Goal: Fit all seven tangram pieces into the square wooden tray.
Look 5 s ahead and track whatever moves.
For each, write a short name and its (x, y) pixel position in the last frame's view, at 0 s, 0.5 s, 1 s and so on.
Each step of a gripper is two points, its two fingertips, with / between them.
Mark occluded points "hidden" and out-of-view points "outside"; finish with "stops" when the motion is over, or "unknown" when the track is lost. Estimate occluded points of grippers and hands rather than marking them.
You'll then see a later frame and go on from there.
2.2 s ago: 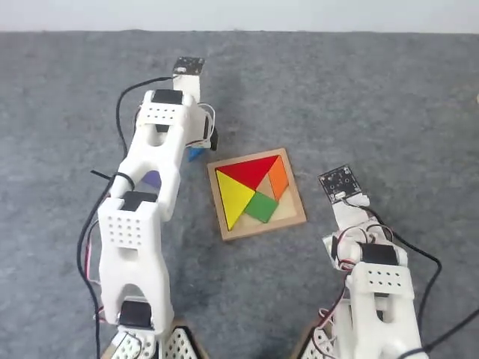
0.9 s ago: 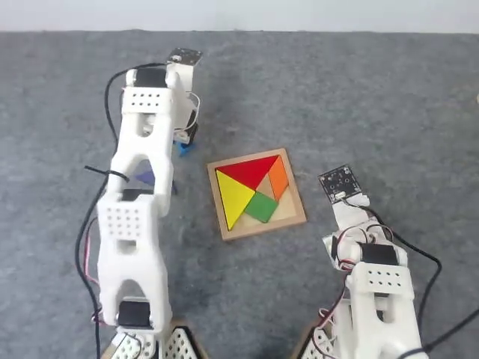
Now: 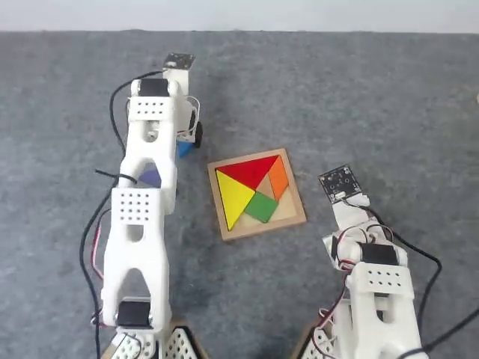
small light blue triangle: (180, 148) (167, 156) (162, 155) (157, 155) (154, 154) (158, 151) (162, 148) stops
left gripper: (178, 145)/(198, 147) (174, 145)/(190, 148) (166, 149)/(183, 154) (157, 152)/(177, 159) (150, 154)/(170, 164) (154, 147)/(165, 162) (157, 141)/(160, 161) (153, 140)/(154, 161) (152, 141)/(153, 162) (156, 142)/(158, 162) (161, 143)/(163, 162)

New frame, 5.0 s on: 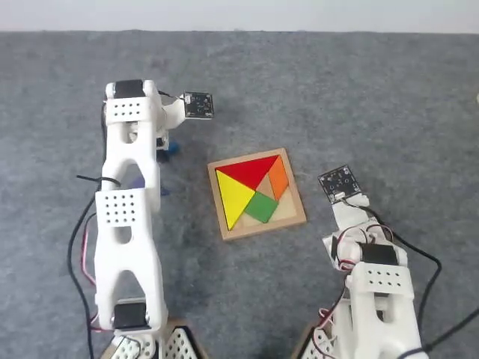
small light blue triangle: (164, 148) hidden (128, 139) (128, 139) (128, 139) (126, 151) (123, 155) (123, 155) (123, 155) hidden (123, 156)
left gripper: (161, 143)/(163, 162) (148, 136)/(152, 147) (107, 118)/(119, 117) (109, 124)/(120, 122) (112, 129)/(122, 128) (112, 144)/(122, 147) (95, 163)/(104, 167) (89, 167)/(99, 168) (112, 160)/(124, 164) (126, 164)/(137, 171) (122, 148)/(133, 153)

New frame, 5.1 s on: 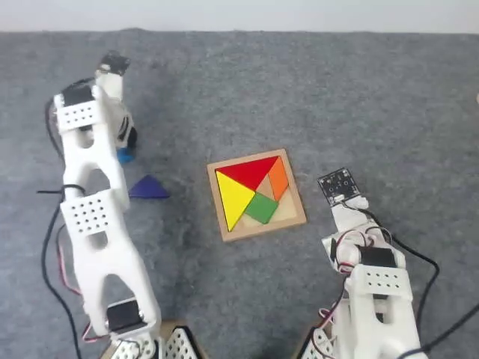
small light blue triangle: (123, 156) (124, 174) (127, 203) (125, 204) (123, 203) (123, 203) (122, 203) (122, 202) (122, 202) (121, 203) (131, 200)
dark purple triangle: (148, 190) (148, 190) (156, 198) stops
left gripper: (121, 144)/(132, 149) (121, 168)/(132, 175) (116, 175)/(128, 185) (120, 199)/(132, 212) (122, 195)/(134, 208) (121, 199)/(134, 214) (120, 198)/(132, 214) (119, 198)/(130, 213) (120, 198)/(129, 212) (120, 198)/(128, 211) (131, 194)/(139, 206)

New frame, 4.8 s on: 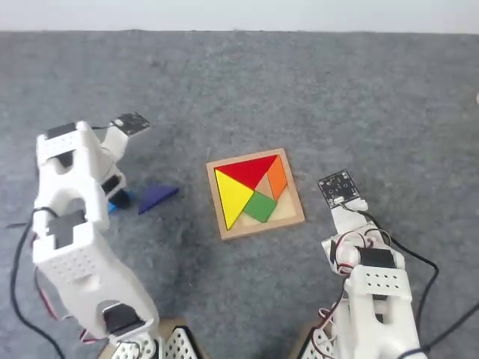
small light blue triangle: (118, 201) (150, 198) hidden hidden hidden hidden (245, 221) stops
left gripper: (117, 196)/(126, 208) (151, 190)/(160, 202) (207, 216)/(215, 228) (244, 219)/(249, 233) (243, 219)/(251, 239) (241, 211)/(248, 226) (239, 209)/(245, 221) (225, 211)/(232, 224) (194, 207)/(203, 221) (162, 203)/(173, 218) (151, 196)/(163, 211)

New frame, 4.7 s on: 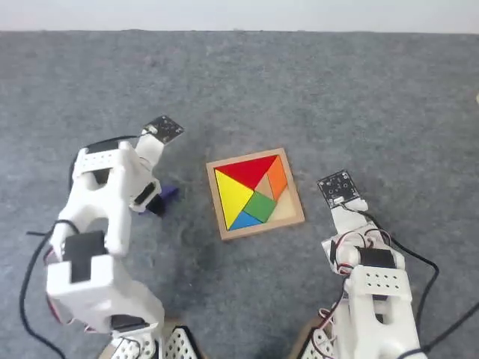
left gripper: (150, 201)/(162, 216) (151, 193)/(163, 208) (151, 188)/(163, 202) (146, 190)/(157, 205) (147, 188)/(157, 202) (148, 184)/(158, 197) (151, 185)/(163, 199) (150, 188)/(161, 202) (145, 191)/(155, 205) (145, 190)/(157, 207) (144, 188)/(154, 202)

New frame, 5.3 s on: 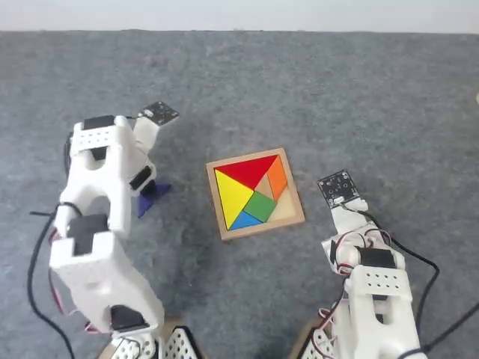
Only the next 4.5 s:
dark purple triangle: (150, 196) (168, 221) (182, 246) (192, 263) (195, 267) (196, 265) (198, 264) hidden hidden hidden
left gripper: (142, 185)/(151, 197) (159, 209)/(168, 220) (176, 234)/(183, 246) (187, 253)/(194, 265) (191, 259)/(198, 271) (195, 258)/(202, 271) (198, 258)/(205, 271) (222, 210)/(229, 222) (254, 188)/(262, 199) (271, 193)/(280, 205)

